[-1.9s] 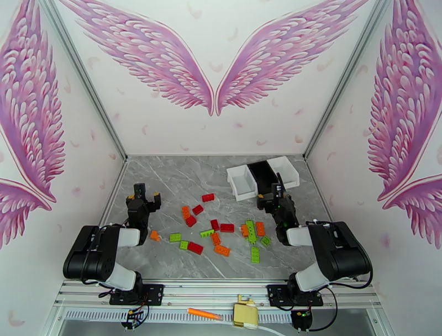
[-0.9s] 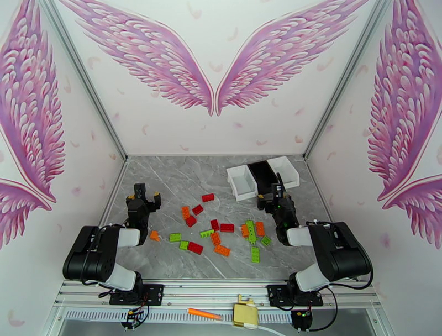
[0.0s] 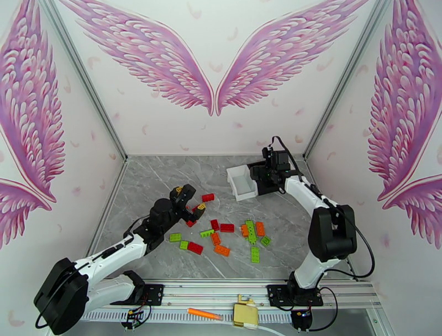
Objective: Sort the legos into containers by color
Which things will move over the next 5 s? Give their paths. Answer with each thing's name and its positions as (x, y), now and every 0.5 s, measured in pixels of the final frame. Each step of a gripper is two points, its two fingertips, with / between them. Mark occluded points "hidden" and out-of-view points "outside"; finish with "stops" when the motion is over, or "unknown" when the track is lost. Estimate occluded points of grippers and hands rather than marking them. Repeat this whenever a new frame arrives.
white and black three-bin container: (263, 178) (263, 178) (265, 178) (245, 174) (224, 174) stops
left gripper: (179, 188)/(203, 206) (188, 193)/(210, 212) (189, 194)/(211, 214) (187, 192)/(209, 212) (183, 196)/(206, 214) (185, 197)/(208, 216) (192, 202)/(213, 225) (198, 204)/(215, 229) (202, 205)/(217, 231) stops
right gripper: (253, 173)/(277, 173) (252, 178)/(268, 177) (253, 178)/(260, 178) (231, 174)/(238, 173) (209, 176)/(215, 174) (211, 184)/(230, 179) (229, 205)/(252, 199) (237, 216)/(258, 212) (241, 224)/(261, 220) (243, 219)/(261, 217) (245, 224)/(256, 222)

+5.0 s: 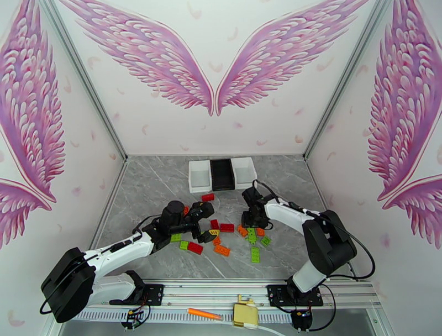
long green lego: (251, 232) (248, 218) (246, 188) (240, 170) (241, 167) (243, 167) (245, 169) (242, 172) stops
left gripper: (202, 206)/(217, 232) (201, 204)/(217, 230) (201, 201)/(218, 227) (201, 200)/(218, 226) (201, 200)/(218, 226) (202, 200)/(219, 226) (202, 200)/(219, 226) (202, 200)/(220, 226) (204, 200)/(220, 226) (194, 197)/(216, 220) (171, 199)/(199, 203)
right gripper: (245, 224)/(256, 223) (243, 211)/(253, 210) (241, 183)/(251, 182) (236, 166)/(246, 166) (237, 165)/(247, 164) (239, 165)/(248, 164) (241, 166)/(250, 165) (237, 168)/(247, 167) (234, 170)/(245, 169) (233, 168)/(253, 166) (225, 183)/(248, 173)

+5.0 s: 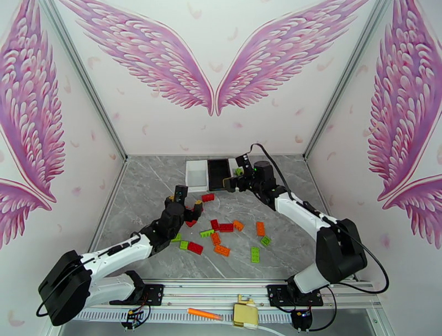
orange lego brick: (186, 212) hidden hidden hidden hidden hidden hidden (199, 179) stops
left gripper: (171, 198)/(199, 203) (173, 205)/(194, 209) (176, 210)/(194, 213) (181, 214)/(191, 212) (182, 210)/(192, 208) (187, 191)/(197, 190) (192, 172)/(202, 171) (191, 170)/(204, 170) (173, 167)/(198, 166) (157, 178)/(181, 180) (151, 184)/(175, 187)
right gripper: (225, 182)/(249, 173) (222, 196)/(240, 180) (221, 198)/(239, 183) (221, 199)/(238, 183) (220, 199)/(237, 184) (219, 198)/(236, 182) (218, 196)/(235, 181) (220, 190)/(242, 178) (213, 196)/(235, 189) (201, 201)/(221, 193) (198, 202)/(213, 196)

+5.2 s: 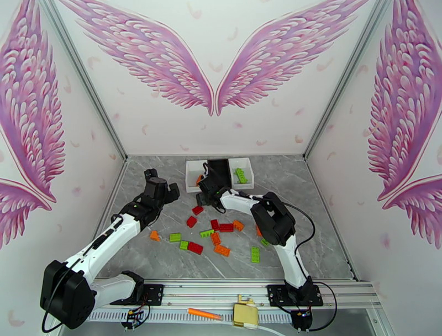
small orange lego: (155, 236) (155, 236) (155, 236) (155, 236) (155, 236) (155, 236) (155, 236) (155, 236) (155, 236) (157, 230) (159, 224)
left gripper: (151, 185)/(175, 188) (152, 188)/(177, 191) (166, 189)/(193, 192) (168, 189)/(195, 193) (164, 190)/(190, 195) (153, 196)/(175, 206) (146, 214)/(164, 226) (145, 224)/(160, 235) (148, 229)/(159, 237) (152, 225)/(161, 231) (160, 205)/(170, 210)
right gripper: (200, 201)/(212, 196) (204, 201)/(215, 196) (212, 178)/(224, 174) (213, 170)/(227, 166) (212, 174)/(233, 167) (212, 181)/(234, 171) (207, 189)/(226, 175) stops

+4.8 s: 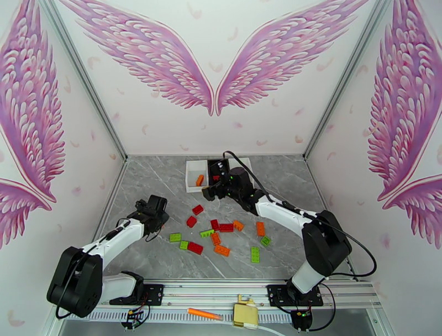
small orange lego: (159, 224) hidden hidden hidden hidden hidden (193, 178) stops
left gripper: (154, 218)/(164, 223) (170, 185)/(180, 189) (184, 170)/(193, 174) (191, 168)/(201, 172) (184, 168)/(203, 170) (188, 172)/(210, 180) (210, 184)/(226, 205) (224, 196)/(236, 222) (225, 198)/(237, 225) (221, 201)/(233, 228) (205, 201)/(221, 226)
right gripper: (204, 191)/(222, 176) (207, 192)/(227, 178) (208, 194)/(229, 182) (209, 193)/(231, 181) (223, 193)/(247, 187) (235, 199)/(260, 196) (245, 213)/(267, 211) (250, 223)/(268, 221) (252, 226)/(265, 224) (251, 223)/(263, 222) (229, 200)/(239, 197)

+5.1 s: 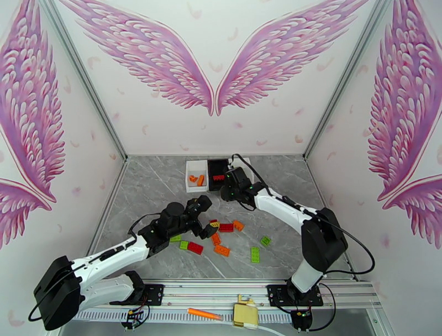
red lego brick: hidden (191, 221) (191, 221) (191, 221) (191, 221) hidden hidden hidden (209, 181) (214, 172) (217, 175)
left gripper: (201, 201)/(218, 225) (177, 199)/(201, 214) (176, 200)/(199, 214) (175, 201)/(198, 213) (174, 202)/(196, 213) (181, 211)/(196, 220) (186, 217)/(196, 224) (189, 213)/(198, 220) (201, 188)/(209, 195) (210, 167)/(218, 174) (212, 164)/(223, 170)
right gripper: (224, 194)/(233, 191) (198, 178)/(207, 174) (198, 181)/(212, 175) (199, 185)/(216, 177) (200, 188)/(220, 178) (205, 192)/(226, 183) (209, 196)/(231, 187) (211, 196)/(233, 188) (219, 193)/(243, 186) (222, 191)/(247, 185) (224, 191)/(250, 185)

